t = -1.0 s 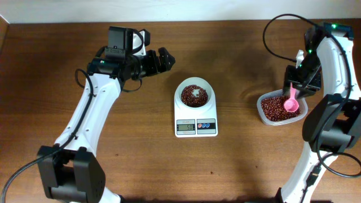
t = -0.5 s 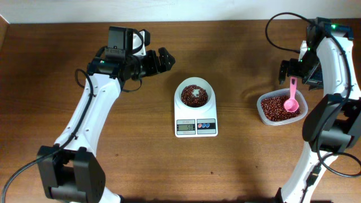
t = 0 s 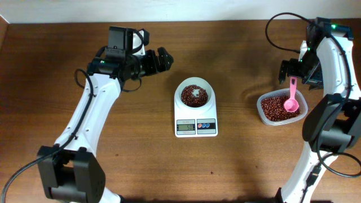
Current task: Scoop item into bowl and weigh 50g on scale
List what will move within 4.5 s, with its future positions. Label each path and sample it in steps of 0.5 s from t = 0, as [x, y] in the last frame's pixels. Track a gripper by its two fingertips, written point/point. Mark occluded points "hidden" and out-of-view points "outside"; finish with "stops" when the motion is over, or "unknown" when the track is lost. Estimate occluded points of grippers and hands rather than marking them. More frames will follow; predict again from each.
robot's left gripper: [150, 66]/[172, 58] [106, 82]/[138, 78] [104, 119]/[131, 116] [97, 125]/[126, 121] stops
robot's right gripper: [281, 83]/[308, 88] [281, 83]/[309, 88] [281, 83]/[309, 88] [281, 83]/[308, 88] [282, 82]/[310, 87] [338, 78]/outside [293, 83]/[328, 87] [276, 121]/[305, 126] [270, 121]/[301, 123] [270, 121]/[301, 123]

